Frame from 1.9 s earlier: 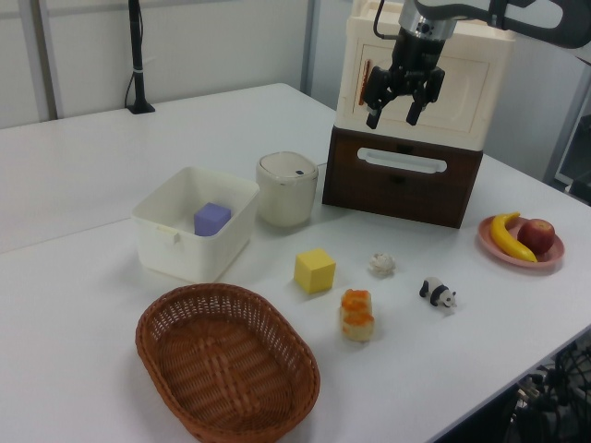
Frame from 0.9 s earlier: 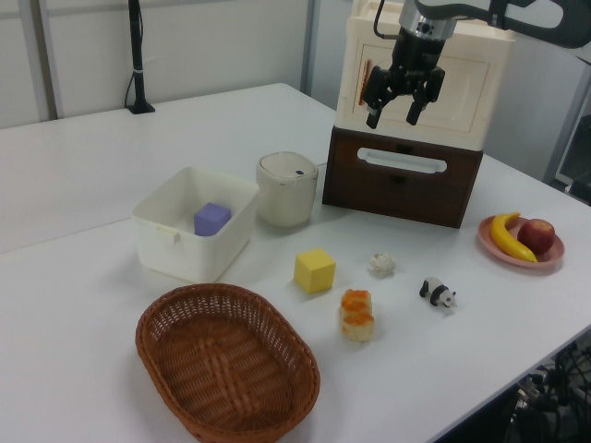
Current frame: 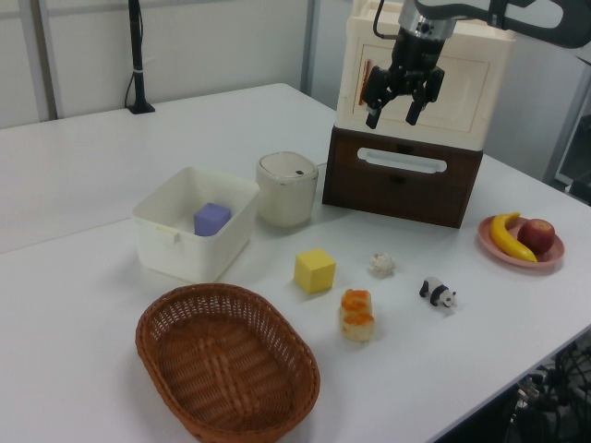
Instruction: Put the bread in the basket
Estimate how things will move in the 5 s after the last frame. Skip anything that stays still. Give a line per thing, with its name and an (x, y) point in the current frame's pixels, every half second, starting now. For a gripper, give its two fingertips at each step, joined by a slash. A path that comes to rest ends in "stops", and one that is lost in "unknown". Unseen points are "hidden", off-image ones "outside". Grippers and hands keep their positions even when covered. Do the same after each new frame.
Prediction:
gripper: (409, 124)/(372, 128) (410, 129)/(374, 133) (409, 139)/(371, 143) (403, 155)/(364, 151) (418, 218)/(373, 213) (396, 259)/(351, 251) (372, 290)/(327, 279) (372, 311)/(326, 303) (375, 311)/(330, 305) (378, 316)/(333, 312) (365, 320)/(342, 319)

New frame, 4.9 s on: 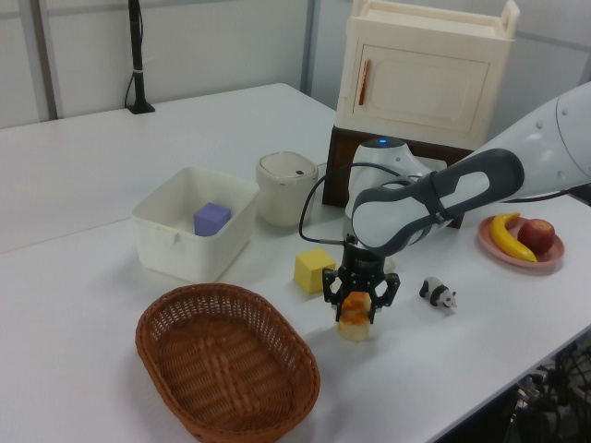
bread with orange glaze: (355, 315) (340, 298) (318, 287) (272, 298) (239, 336) (211, 390) stops
gripper: (372, 321)/(338, 319) (353, 310)/(342, 309) (326, 290)/(320, 290) (279, 302)/(274, 303) (253, 335)/(238, 339) (264, 316)/(213, 328) (300, 261)/(251, 271) (391, 172)/(352, 185) (444, 114)/(405, 122) (442, 118)/(403, 125) (437, 112)/(398, 118)

